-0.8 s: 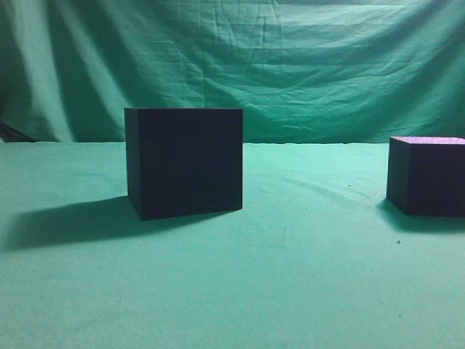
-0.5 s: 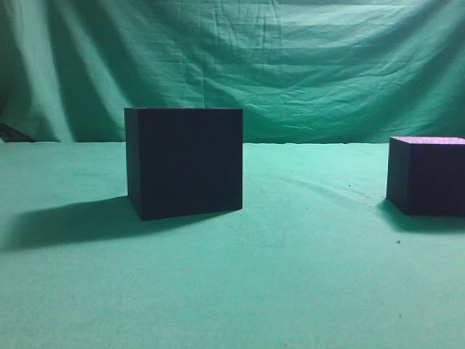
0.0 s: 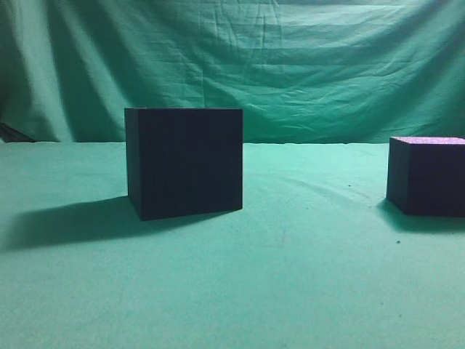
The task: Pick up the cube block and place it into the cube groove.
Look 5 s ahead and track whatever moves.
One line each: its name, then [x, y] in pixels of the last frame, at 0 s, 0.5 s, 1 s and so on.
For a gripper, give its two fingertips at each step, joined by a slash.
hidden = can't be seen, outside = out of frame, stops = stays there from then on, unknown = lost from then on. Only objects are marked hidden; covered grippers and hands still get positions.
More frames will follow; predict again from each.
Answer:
small purple cube block: [432, 175] [432, 175] [432, 175] [432, 175] [432, 175] [432, 175] [428, 175] [407, 117] [228, 40] [183, 61] [191, 83]
black robot gripper: outside outside outside outside outside [381, 119]/[464, 116] [391, 155]/[462, 150] [370, 110]/[439, 105] [191, 22]/[260, 24] [145, 45]/[216, 47] [154, 70]/[224, 68]

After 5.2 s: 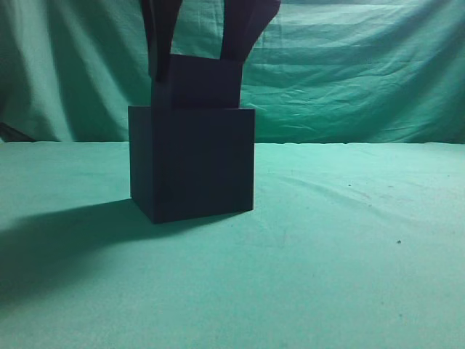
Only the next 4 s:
small purple cube block: [195, 94] [198, 112] hidden hidden hidden hidden hidden hidden hidden
black robot gripper: [159, 81]/[228, 79] [161, 100]/[230, 96] outside outside outside outside outside outside outside

